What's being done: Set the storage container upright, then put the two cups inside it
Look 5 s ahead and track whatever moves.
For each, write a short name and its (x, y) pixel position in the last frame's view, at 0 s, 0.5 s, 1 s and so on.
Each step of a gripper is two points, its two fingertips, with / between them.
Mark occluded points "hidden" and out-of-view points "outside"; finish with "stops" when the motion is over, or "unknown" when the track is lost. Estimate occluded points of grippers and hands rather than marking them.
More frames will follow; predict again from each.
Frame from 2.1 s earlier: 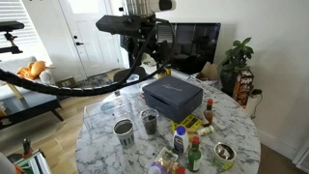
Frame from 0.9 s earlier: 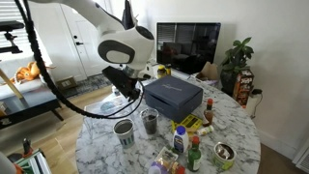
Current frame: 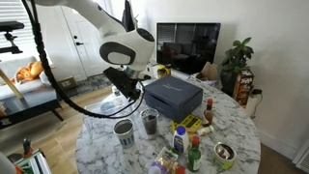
clear plastic storage container: (108, 117) (108, 117) (108, 117) (108, 117) (107, 116) (107, 114) (106, 113) (106, 116) (109, 120) (112, 122) (113, 124)
gripper: (130, 101)/(119, 90) (121, 110)/(112, 98) (115, 116)/(107, 103) (117, 113)/(113, 103) (117, 106)/(116, 102) (115, 99)/(115, 98) (114, 100)/(114, 99) (114, 101)/(114, 100) (116, 103)/(115, 102) (118, 104)/(117, 103) (118, 105)/(117, 103)

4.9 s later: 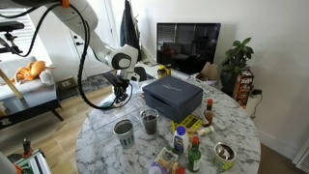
gripper: (118, 104)/(118, 104) (120, 105)/(116, 101) (127, 93)/(117, 87) (143, 94)/(129, 90) (146, 95)/(131, 91) (154, 101)/(139, 96) (160, 112)/(144, 106) (162, 116)/(147, 110) (160, 120)/(149, 116) (157, 118)/(155, 118) (158, 115)/(157, 114)

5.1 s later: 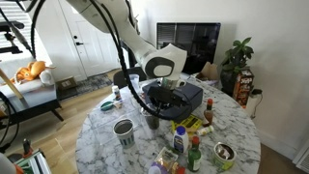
clear cup with dark contents: (151, 116) (153, 104) (134, 92) (119, 95) (120, 104) (123, 105) (126, 111) (127, 116) stops
gripper: (158, 114)/(158, 113) (162, 100)/(161, 100) (143, 88)/(143, 87) (128, 91)/(127, 90) (129, 100)/(128, 100) (132, 103)/(131, 103) (132, 108)/(132, 108) (131, 110)/(130, 110) (134, 110)/(127, 105) (140, 101)/(126, 95) (142, 112)/(125, 104)

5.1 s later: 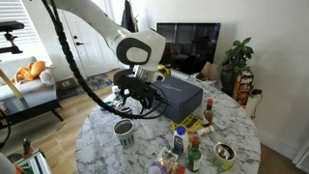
white cup with green stripes: (125, 133) (125, 133) (125, 133) (125, 133) (127, 128) (128, 117) (118, 102) (102, 105) (100, 109) (99, 112) (99, 114)
gripper: (141, 114)/(124, 106) (137, 128)/(121, 119) (138, 134)/(124, 126) (135, 133)/(129, 129) (135, 130)/(135, 129) (141, 118)/(140, 118) (126, 95)/(125, 95) (112, 102)/(111, 102) (111, 106)/(110, 105) (108, 110)/(108, 110) (109, 111)/(109, 111)

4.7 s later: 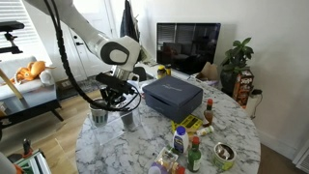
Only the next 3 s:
white cup with green stripes: (99, 113) (99, 115) (100, 117) (101, 120) (102, 122) stops
gripper: (109, 110)/(108, 110) (109, 113)/(108, 112) (108, 116)/(107, 116) (108, 118)/(107, 118) (108, 119)/(107, 119) (109, 121)/(105, 119) (114, 110)/(102, 105)

